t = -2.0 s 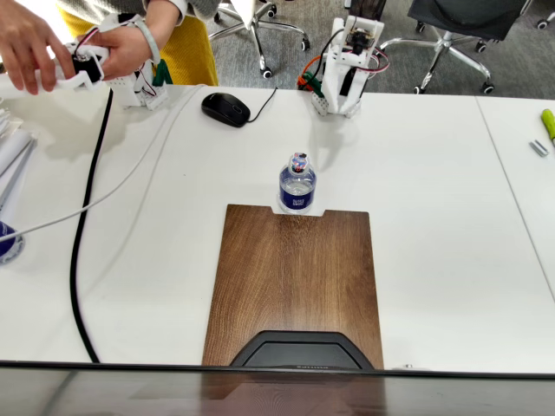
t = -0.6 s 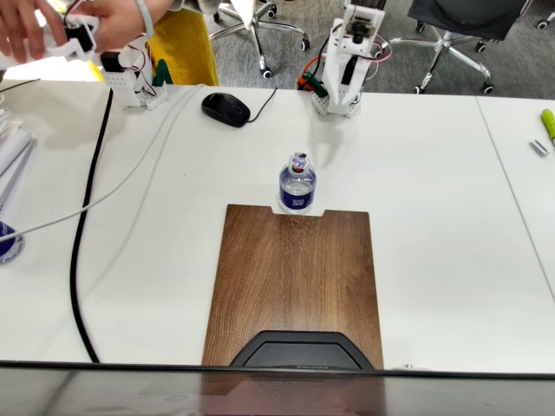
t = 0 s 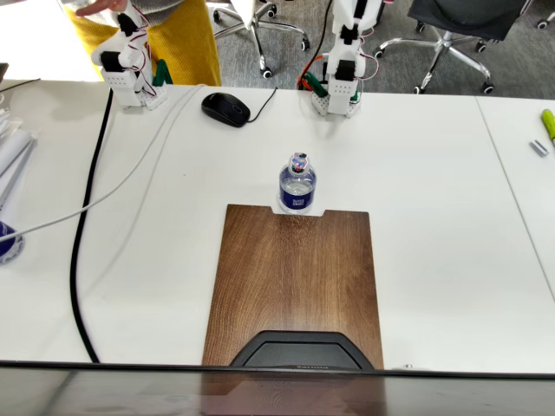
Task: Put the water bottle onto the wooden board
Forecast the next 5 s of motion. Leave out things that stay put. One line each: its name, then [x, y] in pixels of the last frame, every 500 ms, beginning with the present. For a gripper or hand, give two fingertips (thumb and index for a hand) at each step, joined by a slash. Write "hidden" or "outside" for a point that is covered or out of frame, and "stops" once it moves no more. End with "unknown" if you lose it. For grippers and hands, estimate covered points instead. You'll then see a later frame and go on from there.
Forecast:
hand on the left: outside outside outside outside outside [57, 0]/[77, 11] [66, 6]/[101, 6] [51, 25]/[78, 20] [44, 53]/[75, 64] [42, 78]/[79, 101] [30, 92]/[69, 114]
hand on the right: [94, 0]/[76, 13] outside outside outside outside outside outside [78, 0]/[80, 19] [71, 22]/[78, 50] [63, 43]/[76, 78] [52, 54]/[66, 88]
gripper: [354, 27]/[356, 27] [357, 0]/[359, 0] outside outside outside outside [349, 12]/[424, 12] [333, 40]/[407, 48] [309, 80]/[377, 96] [300, 100]/[365, 119] [294, 117]/[356, 138]

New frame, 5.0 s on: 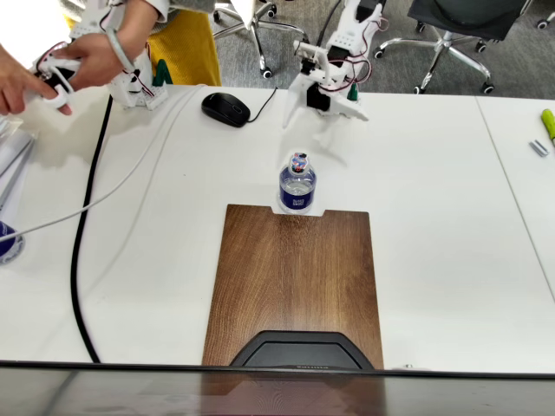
water bottle with blue label: [297, 185] [297, 185] [297, 185] [297, 185] [297, 185] [297, 185] [297, 185] [297, 185] [297, 185] [297, 185] [286, 182]
hand on the left: [30, 92]/[69, 114] [24, 107]/[64, 128] [12, 120]/[53, 143] [9, 129]/[50, 154] [9, 134]/[48, 159] [11, 138]/[50, 163] [10, 139]/[48, 164] [15, 142]/[54, 165] [14, 141]/[53, 165] [13, 140]/[51, 164] [12, 139]/[39, 159]
hand on the right: [52, 54]/[66, 88] [50, 68]/[61, 104] [43, 80]/[55, 114] [45, 88]/[57, 123] [44, 94]/[56, 127] [48, 97]/[59, 130] [47, 98]/[58, 131] [53, 99]/[65, 132] stops
gripper: [294, 117]/[356, 138] [285, 133]/[346, 157] [279, 146]/[340, 172] [273, 157]/[330, 183] [275, 164]/[329, 189] [272, 170]/[324, 195] [272, 171]/[321, 195] [278, 173]/[328, 196] [283, 176]/[332, 198] [276, 175]/[321, 197] [276, 179]/[292, 187]

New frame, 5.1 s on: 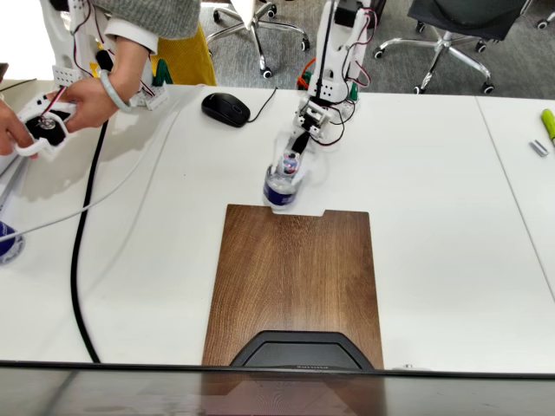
water bottle with blue label: [284, 181] [293, 166] [301, 151] [310, 135] [317, 148] [324, 160] [330, 172] [318, 215] [315, 238] [314, 245] [314, 247]
hand on the left: [12, 139]/[36, 158] [9, 115]/[32, 133] [6, 91]/[28, 109] [3, 68]/[24, 84] outside outside outside [0, 154]/[4, 167] [0, 176]/[7, 192] [0, 184]/[15, 204] [2, 187]/[29, 208]
hand on the right: [54, 96]/[65, 130] [51, 71]/[63, 107] [47, 47]/[61, 83] [44, 22]/[59, 60] [37, 35]/[54, 74] [29, 49]/[49, 88] [22, 62]/[43, 102] [23, 105]/[44, 142] [25, 129]/[47, 164] [32, 138]/[52, 172] [35, 141]/[53, 176]
gripper: [275, 178]/[287, 185] [278, 178]/[291, 185] [282, 158]/[295, 165] [303, 121]/[318, 128] [316, 114]/[331, 120] [326, 131]/[342, 137] [327, 153]/[345, 158] [312, 207]/[329, 211] [306, 232]/[323, 235] [304, 241]/[320, 245] [304, 243]/[326, 247]

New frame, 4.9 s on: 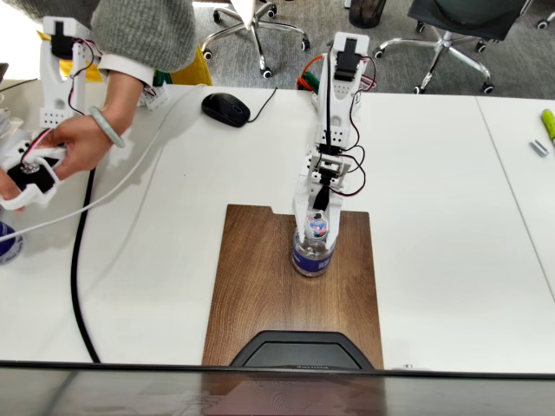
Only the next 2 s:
hand on the left: [0, 187]/[22, 209] [4, 183]/[42, 202] [3, 170]/[39, 187] [8, 131]/[46, 151] [21, 94]/[60, 115]
hand on the right: [36, 141]/[55, 176] [29, 136]/[47, 172] [26, 123]/[44, 159] [31, 87]/[50, 124] [40, 57]/[61, 94]
gripper: [304, 242]/[321, 246] [300, 231]/[370, 248] [297, 227]/[369, 245] [307, 193]/[377, 208] [315, 147]/[381, 161]

